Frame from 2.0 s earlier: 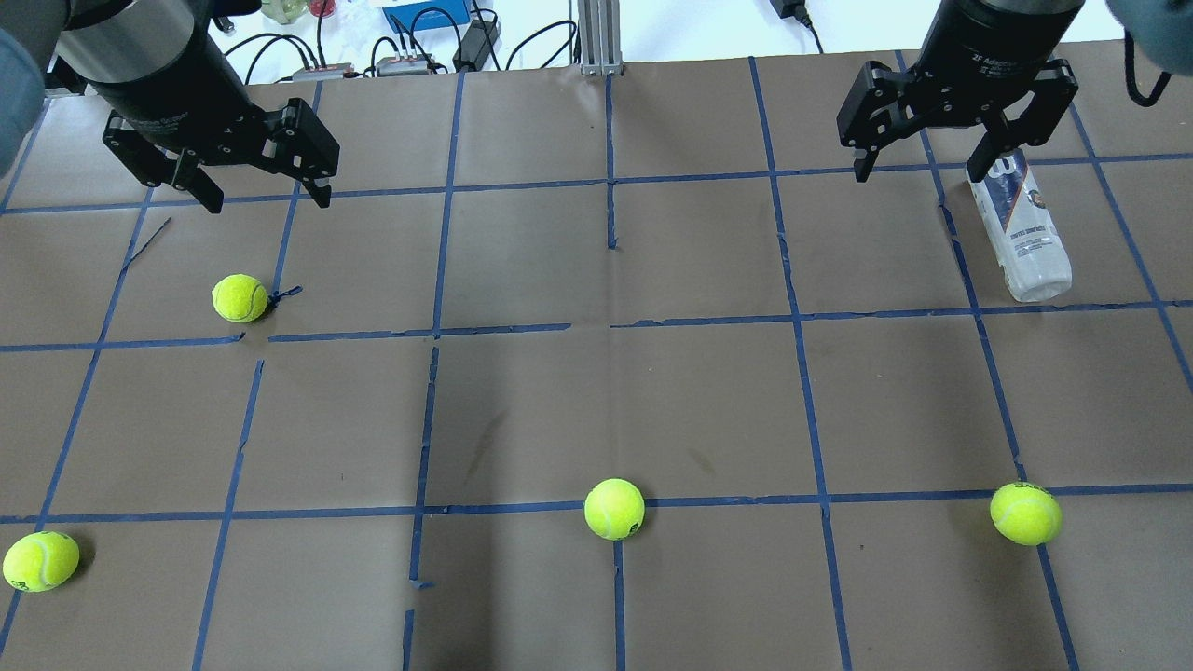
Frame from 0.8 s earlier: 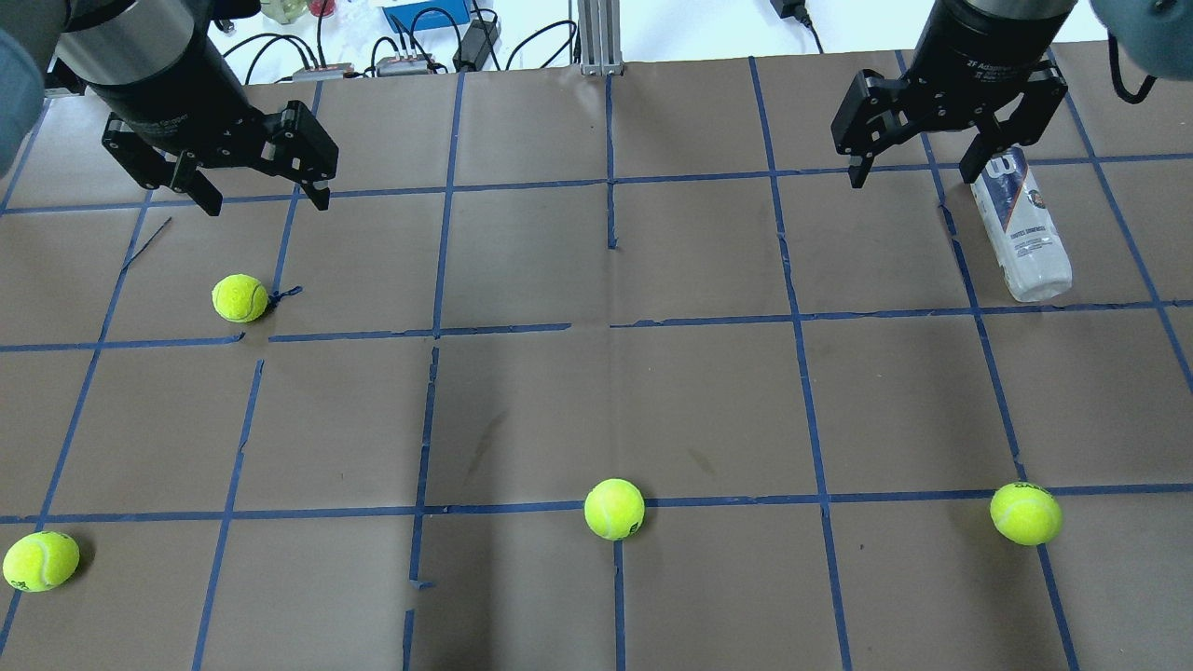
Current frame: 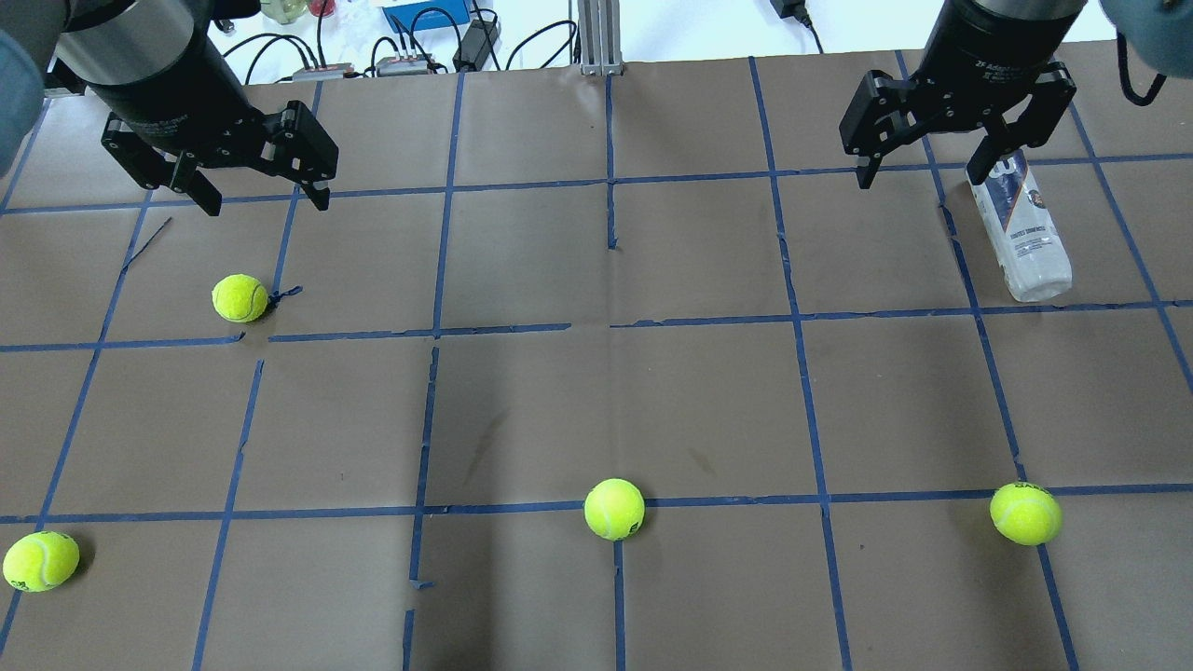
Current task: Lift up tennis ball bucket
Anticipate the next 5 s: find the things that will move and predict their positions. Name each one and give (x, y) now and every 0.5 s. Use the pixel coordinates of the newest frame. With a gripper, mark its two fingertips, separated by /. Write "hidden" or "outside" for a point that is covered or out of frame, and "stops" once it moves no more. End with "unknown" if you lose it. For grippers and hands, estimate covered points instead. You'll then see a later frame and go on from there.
robot's right gripper: (866, 180)/(968, 177) (865, 182)/(967, 178) (863, 183)/(965, 179) (863, 184)/(965, 180) (863, 181)/(965, 178) (861, 183)/(962, 180) (858, 184)/(959, 181) (858, 182)/(957, 179) (858, 173)/(956, 170) (905, 138)/(998, 135) (990, 154)/(1070, 154)

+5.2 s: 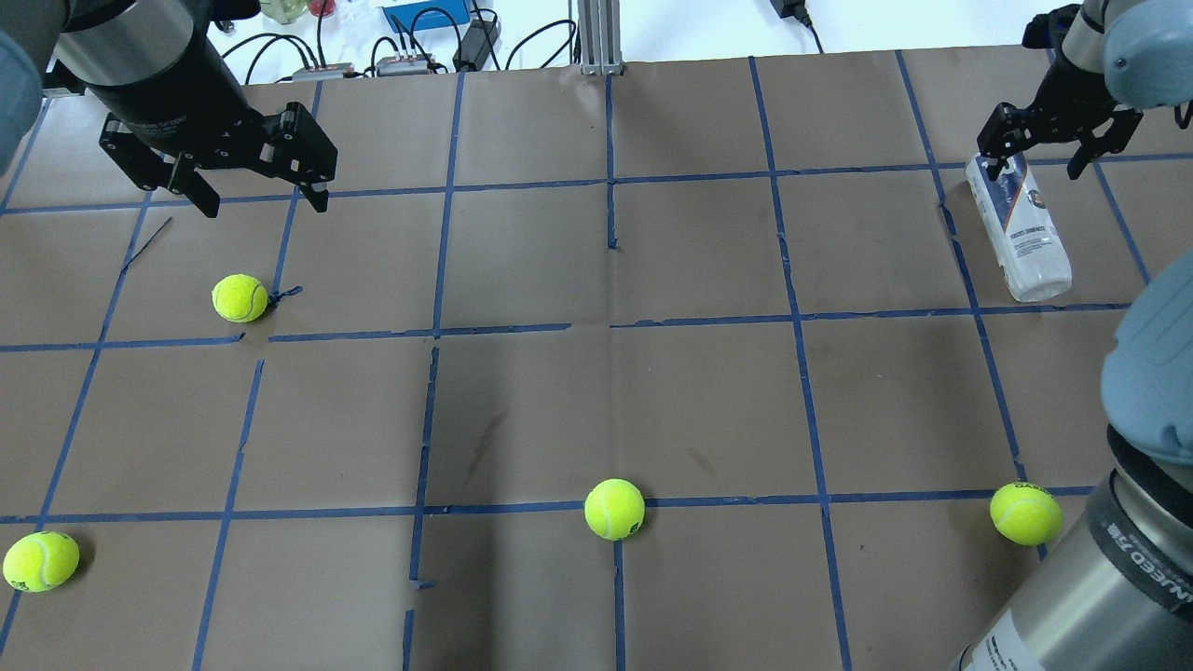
white and blue tennis ball can: (1020, 224) (1021, 224) (1021, 225) (1008, 209) (900, 178) (739, 185) (588, 228) (553, 260) (528, 292) (529, 287) (528, 298)
robot's left gripper: (220, 209)/(319, 204) (220, 209)/(319, 204) (220, 209)/(320, 204) (220, 209)/(320, 204) (220, 209)/(320, 204) (219, 209)/(319, 204) (218, 209)/(318, 204) (217, 209)/(317, 204) (216, 208)/(316, 203) (220, 208)/(319, 200) (197, 224)/(283, 195)
robot's right gripper: (997, 171)/(1073, 170) (998, 206)/(1068, 203) (984, 225)/(1046, 226) (986, 214)/(1035, 213) (900, 181)/(945, 169) (701, 191)/(732, 158) (582, 256)/(600, 213) (552, 289)/(559, 238) (527, 310)/(534, 248) (538, 294)/(547, 230) (679, 215)/(705, 153)

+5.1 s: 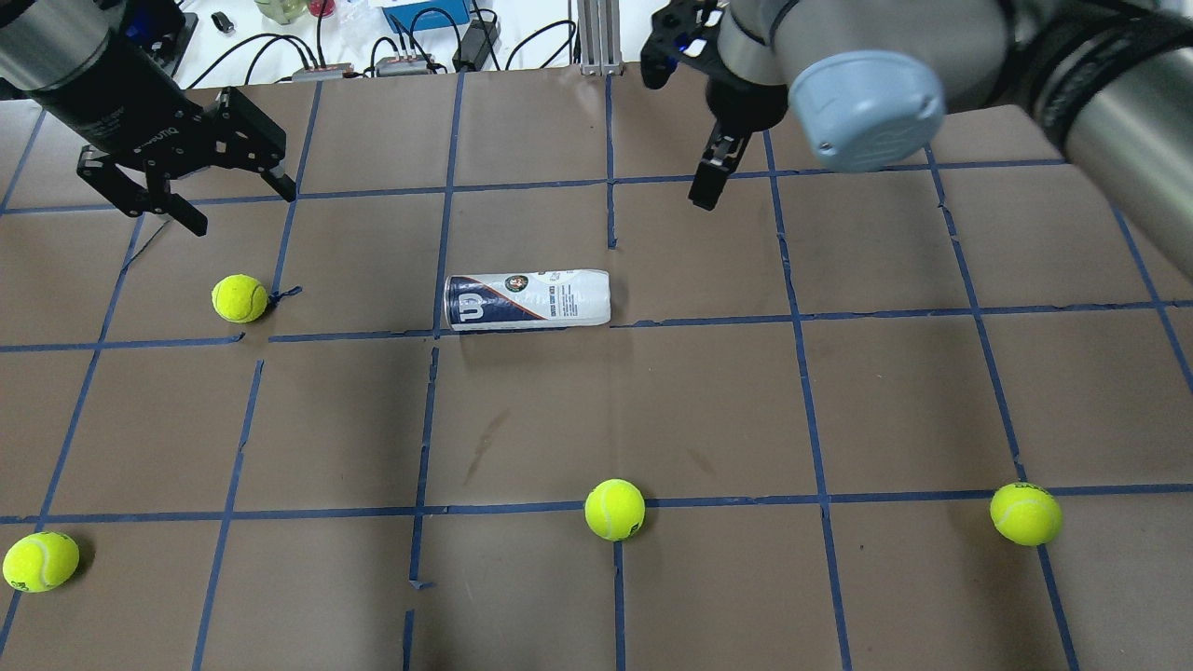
white and blue tennis ball can: (528, 300) (528, 298) (528, 296) (528, 292) (530, 287) (531, 282) (525, 227) (494, 174) (488, 160) (499, 173) (500, 180)
robot's left gripper: (207, 226)/(290, 195) (304, 241)/(363, 211) (376, 266)/(419, 244) (433, 303)/(465, 278) (455, 298)/(480, 277) (483, 269)/(488, 265) (511, 203)/(514, 200) (490, 140)/(494, 138) (494, 130)/(498, 130) (517, 156)/(520, 157) (515, 169)/(519, 171)
robot's right gripper: (701, 205)/(732, 143) (811, 173)/(876, 119) (899, 176)/(994, 144) (879, 179)/(986, 178) (870, 191)/(977, 195) (867, 198)/(973, 202) (877, 204)/(986, 206) stops

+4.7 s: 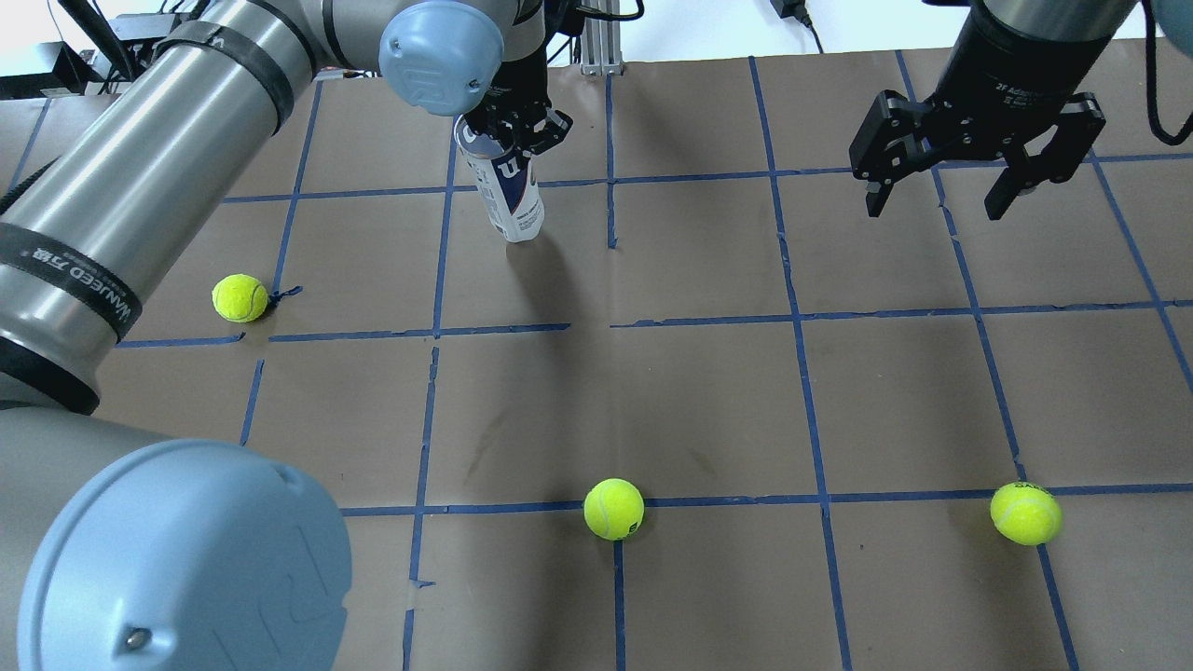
robot's left gripper: (515, 160)/(518, 162) (514, 171)/(519, 173) (486, 149)/(542, 169) (409, 161)/(491, 187) (275, 240)/(372, 242) (250, 245)/(348, 237) (246, 242)/(345, 235) (245, 238)/(344, 231) stops
robot's right gripper: (875, 208)/(985, 211) (873, 207)/(982, 210) (857, 178)/(961, 180) (852, 179)/(956, 180) (828, 193)/(930, 190) (824, 195)/(927, 192) (825, 194)/(928, 192) (825, 195)/(927, 192) (825, 195)/(928, 192) (825, 195)/(927, 192) (837, 191)/(939, 191)

